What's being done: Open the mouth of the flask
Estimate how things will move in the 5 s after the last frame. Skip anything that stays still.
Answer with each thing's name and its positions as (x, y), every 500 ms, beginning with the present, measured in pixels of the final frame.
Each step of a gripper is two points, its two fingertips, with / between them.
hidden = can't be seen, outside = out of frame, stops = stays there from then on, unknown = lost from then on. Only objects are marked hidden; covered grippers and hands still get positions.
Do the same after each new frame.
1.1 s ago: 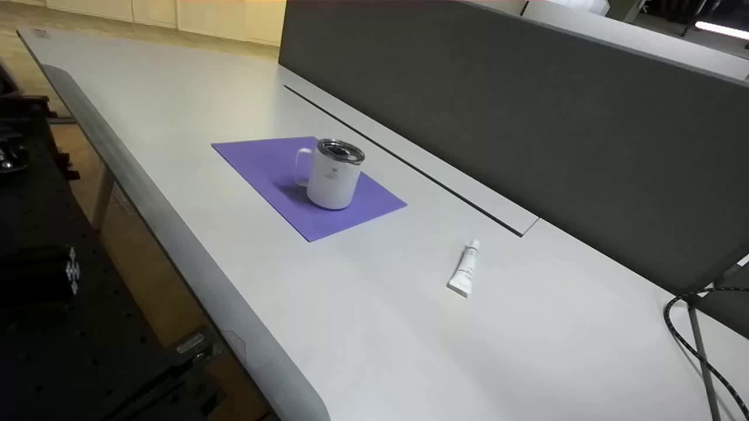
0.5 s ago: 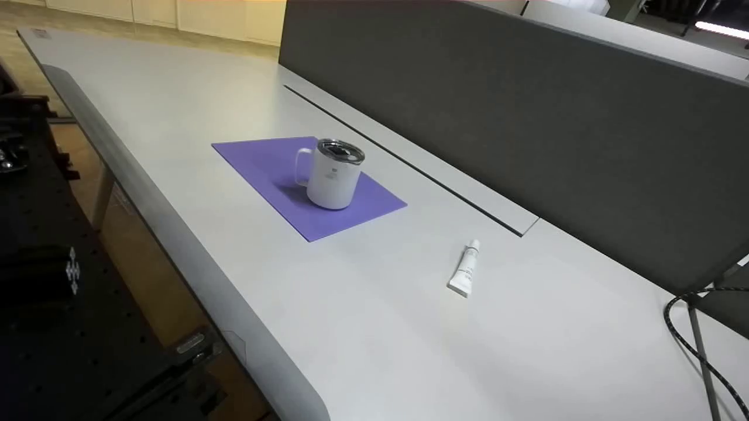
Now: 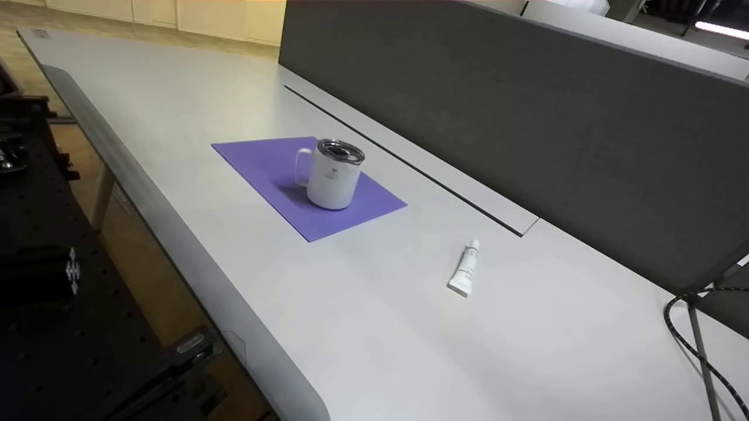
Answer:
black robot gripper: outside (343, 13)/(359, 18) (342, 30)/(354, 34) (342, 55)/(348, 56) (344, 71)/(349, 73) (347, 102)/(352, 104) (349, 131)/(354, 134) (348, 148)/(353, 150) stops

